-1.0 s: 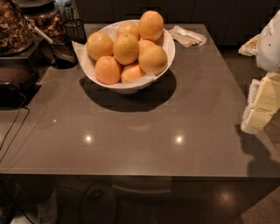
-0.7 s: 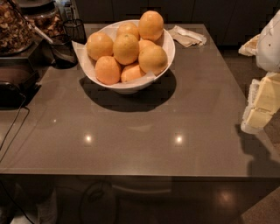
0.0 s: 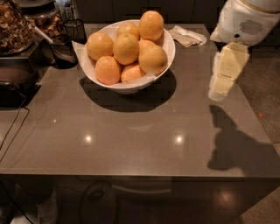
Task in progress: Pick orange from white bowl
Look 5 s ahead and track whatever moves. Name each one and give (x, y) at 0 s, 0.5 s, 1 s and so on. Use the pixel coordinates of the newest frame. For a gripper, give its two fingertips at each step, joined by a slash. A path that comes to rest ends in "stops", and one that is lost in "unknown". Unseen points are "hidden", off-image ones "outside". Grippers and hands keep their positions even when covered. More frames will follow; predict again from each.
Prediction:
white gripper with cream fingers: (216, 97)/(217, 62) (206, 91)/(208, 57) (173, 77)/(176, 47) (167, 74)/(171, 45) (159, 70)/(164, 43) (156, 66)/(160, 41) (153, 65)/(158, 40) (150, 67)/(156, 43) (149, 70)/(155, 46) (150, 71)/(156, 49) (150, 72)/(156, 52)

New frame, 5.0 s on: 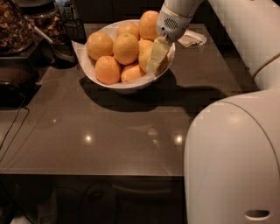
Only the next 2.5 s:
orange: (153, 60) (152, 58) (153, 52) (155, 47) (156, 46) (156, 44)
white gripper with cream fingers: (150, 72)/(156, 52) (150, 70)/(155, 50) (151, 65)/(156, 45) (154, 61)/(158, 40) (155, 61)/(159, 39) (157, 60)/(160, 37)

